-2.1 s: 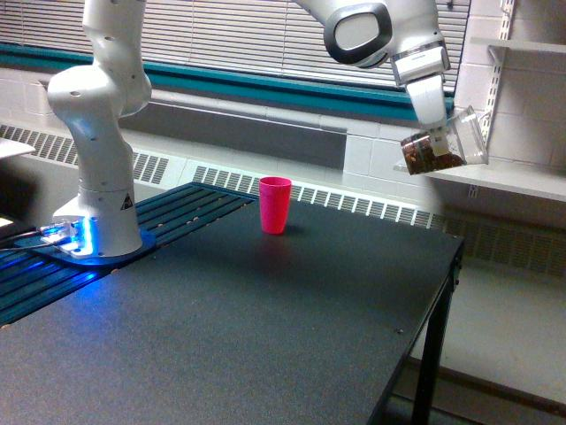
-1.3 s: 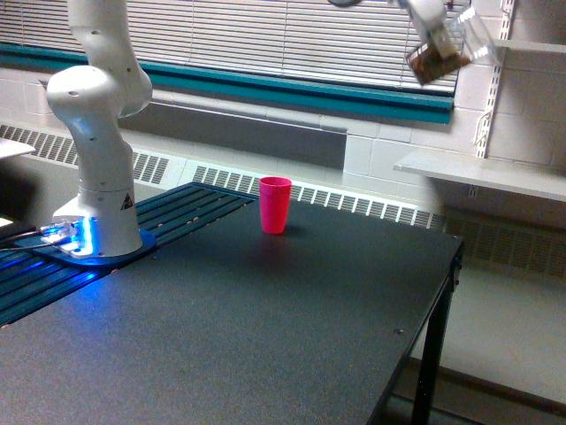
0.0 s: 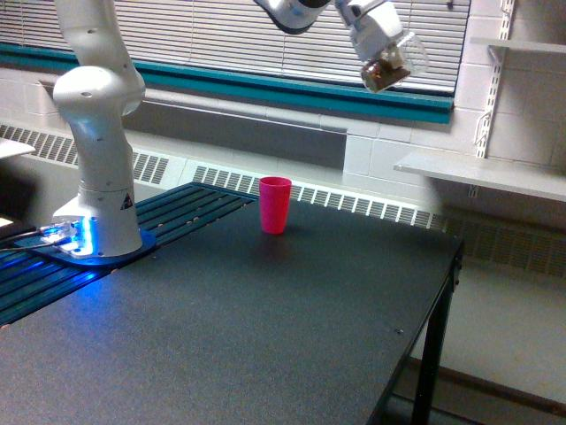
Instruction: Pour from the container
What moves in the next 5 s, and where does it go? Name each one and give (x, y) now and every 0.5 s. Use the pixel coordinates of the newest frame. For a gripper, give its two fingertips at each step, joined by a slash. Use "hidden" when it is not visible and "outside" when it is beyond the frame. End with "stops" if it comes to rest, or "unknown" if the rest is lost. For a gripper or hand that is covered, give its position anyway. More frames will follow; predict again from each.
clear plastic cup: (395, 64) (368, 69) (340, 73) (320, 75) (306, 80) (298, 89) (293, 97) (288, 102) (281, 103) (270, 111) (258, 114)
gripper: (394, 70)/(393, 71) (361, 71)/(360, 72) (338, 79)/(337, 80) (318, 80)/(318, 81) (305, 84)/(305, 84) (297, 95)/(296, 95) (293, 103)/(293, 103) (289, 108)/(289, 107) (282, 108)/(282, 108) (270, 118)/(271, 118) (259, 119)/(259, 118)

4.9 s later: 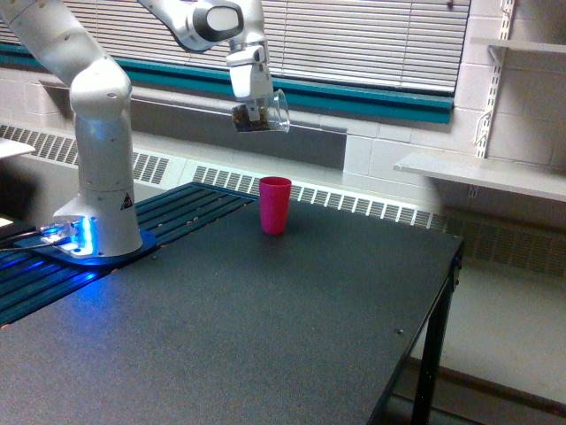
clear plastic cup: (261, 113) (248, 118) (250, 121) (254, 129) (259, 135) (263, 132) (259, 130) (250, 138) (247, 143) stops
gripper: (261, 119)/(262, 119) (248, 122)/(249, 122) (248, 124)/(249, 124) (252, 135)/(253, 134) (257, 139)/(258, 139) (261, 137)/(262, 136) (258, 135)/(259, 135) (248, 142)/(249, 142) (244, 147)/(246, 146) (244, 150)/(246, 149) (245, 151)/(246, 150)

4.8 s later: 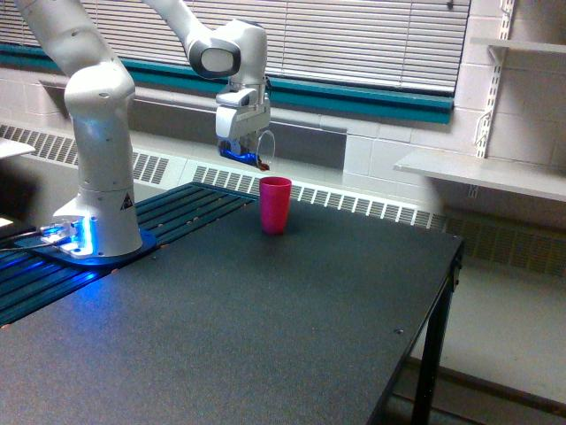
clear plastic cup: (248, 146) (248, 148) (249, 149) (250, 151) (252, 153) (254, 154) (254, 155) (256, 156) (257, 157) stops
gripper: (245, 151)/(246, 150) (244, 152)/(246, 151) (246, 153)/(247, 152) (247, 155)/(248, 154) (249, 156)/(250, 155) (251, 156)/(253, 155) (252, 158)/(253, 157) (253, 159)/(254, 158) (254, 160)/(255, 159) (256, 158)/(257, 157) (257, 156)/(258, 155)

